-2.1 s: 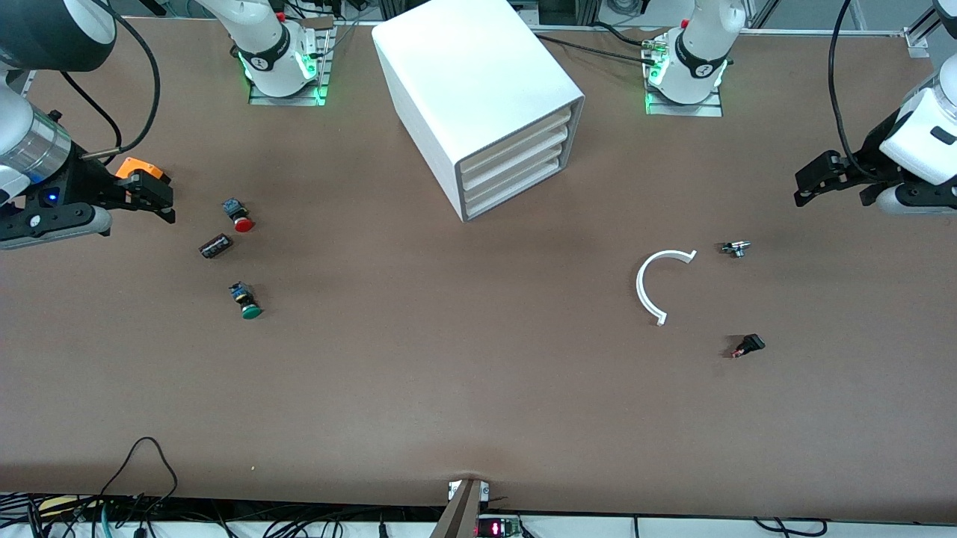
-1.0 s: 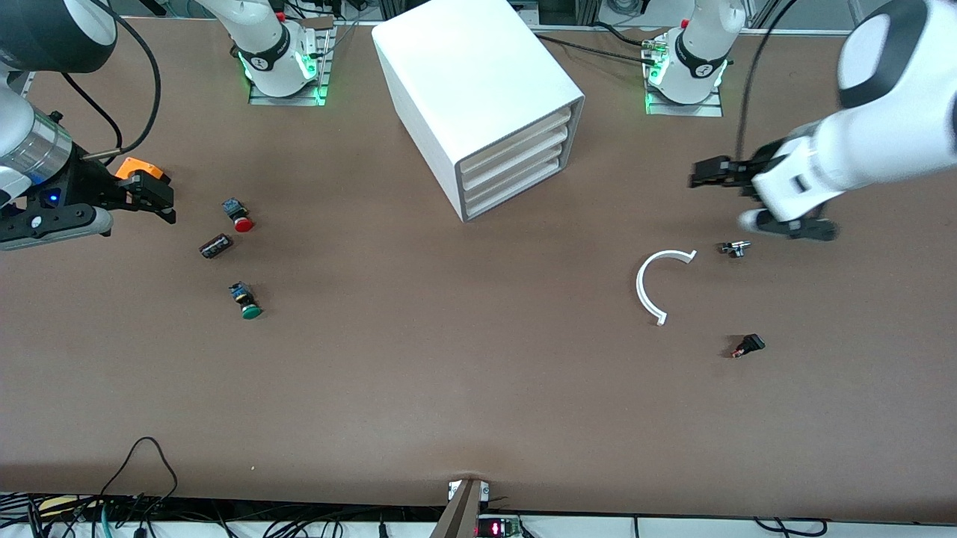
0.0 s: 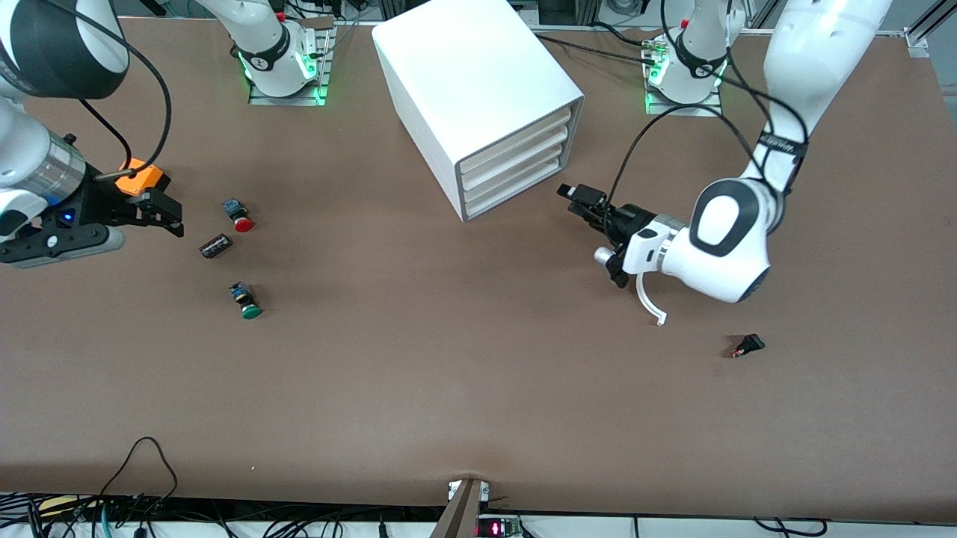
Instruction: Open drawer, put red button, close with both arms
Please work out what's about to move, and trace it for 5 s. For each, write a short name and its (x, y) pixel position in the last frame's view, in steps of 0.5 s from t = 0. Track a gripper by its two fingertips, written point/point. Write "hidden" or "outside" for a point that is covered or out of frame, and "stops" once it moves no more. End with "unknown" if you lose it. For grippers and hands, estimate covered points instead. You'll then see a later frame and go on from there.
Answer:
red push button: (238, 215) (238, 215) (238, 215) (238, 215) (238, 215) (238, 215) (233, 222) (229, 229) (274, 232) (349, 233) (426, 221)
white drawer: (490, 111) (490, 111) (490, 111) (490, 111) (491, 111) (498, 125) (507, 143) (517, 162) (525, 176) (532, 187) (537, 194)
robot's left gripper: (559, 189)/(569, 205) (538, 176)/(541, 188) (520, 157)/(520, 169) (512, 155)/(511, 164) (497, 151)/(497, 157) (503, 163)/(503, 165) (509, 185)/(509, 186) (521, 206)/(521, 207) (530, 227)/(530, 229) (557, 248)/(559, 245) (613, 252)/(620, 252)
robot's right gripper: (121, 244)/(179, 233) (155, 263)/(205, 244) (169, 246)/(215, 226) (206, 227)/(245, 207) (198, 223)/(231, 201) (216, 219)/(247, 199) (229, 215)/(244, 205) (223, 219)/(237, 210) (232, 239)/(249, 229) (324, 239)/(343, 232) (426, 201)/(446, 198)

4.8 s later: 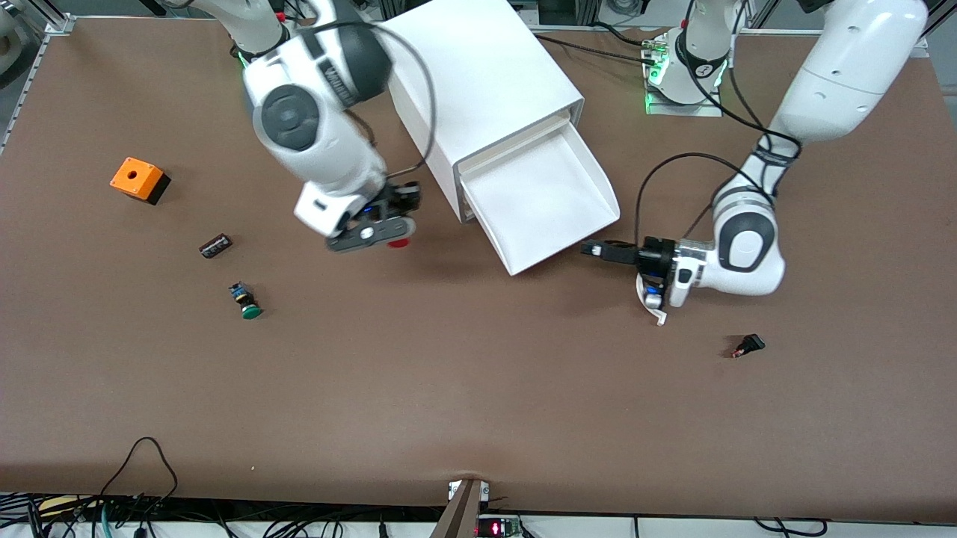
red push button: (395, 233) (475, 203) (517, 195) (515, 205) (514, 208) (505, 193) (495, 175) (484, 158) hidden hidden hidden
white drawer: (537, 194) (537, 194) (537, 194) (537, 194) (537, 194) (528, 179) (517, 162) (506, 143) (492, 114) stops
robot's left gripper: (581, 248)/(585, 245) (667, 257)/(679, 260) (731, 264)/(759, 271) (689, 280)/(731, 273) (631, 288)/(669, 268) (563, 280)/(597, 259) (531, 258)/(564, 238) (495, 222)/(530, 204) (479, 203)/(513, 186) (476, 199)/(510, 182) (526, 250)/(563, 233)
robot's right gripper: (386, 219)/(407, 215) (474, 183)/(494, 181) (509, 184)/(528, 182) (505, 190)/(524, 189) (474, 195)/(520, 194) (372, 223)/(427, 223) (257, 232)/(313, 226) (166, 217)/(219, 202) (121, 215)/(175, 196) (116, 208)/(171, 188) (106, 209)/(164, 189)

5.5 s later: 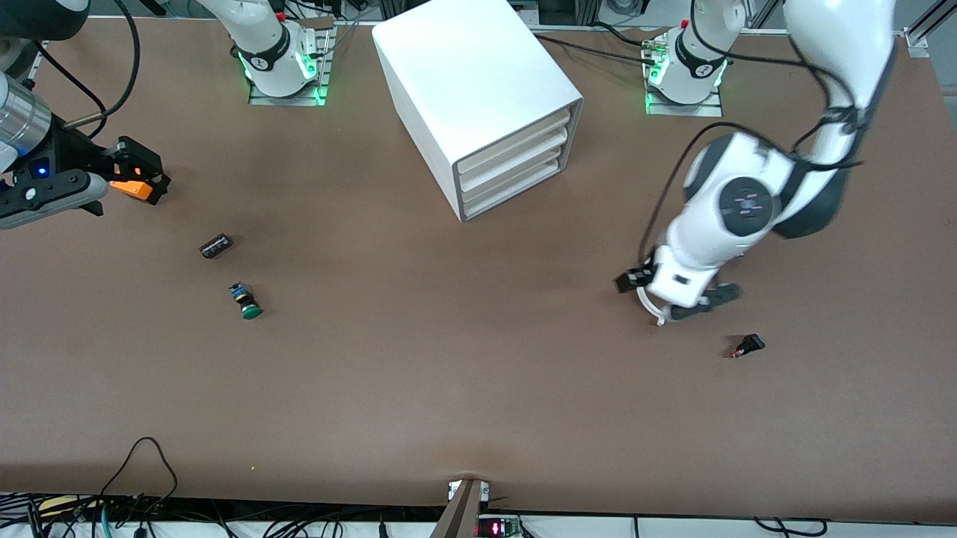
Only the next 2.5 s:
robot's left gripper: (625, 287)/(666, 272) (726, 275)/(771, 264) (785, 227)/(838, 219) (822, 177)/(880, 169) (829, 163)/(891, 155) (834, 171)/(896, 163)

